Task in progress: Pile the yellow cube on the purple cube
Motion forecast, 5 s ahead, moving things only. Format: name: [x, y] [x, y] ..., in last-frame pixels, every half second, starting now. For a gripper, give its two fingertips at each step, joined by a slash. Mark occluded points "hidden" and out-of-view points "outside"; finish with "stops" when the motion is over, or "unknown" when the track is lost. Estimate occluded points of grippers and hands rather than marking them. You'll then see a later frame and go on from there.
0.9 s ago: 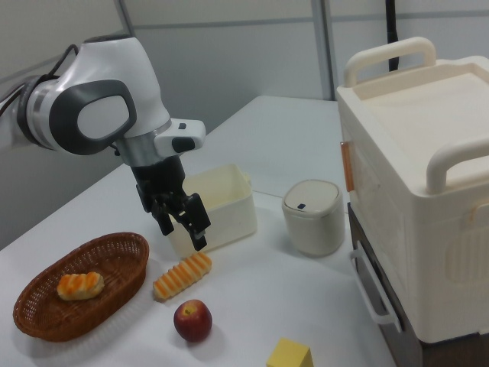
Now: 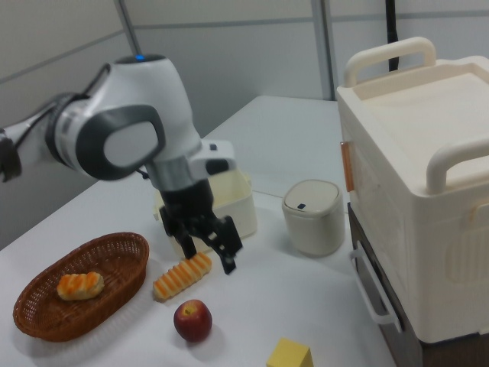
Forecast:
gripper: [229, 270]/[193, 257] [266, 320]/[227, 306] [298, 365]/[259, 349] outside/[271, 364] outside outside outside outside outside outside [276, 280]/[242, 264]

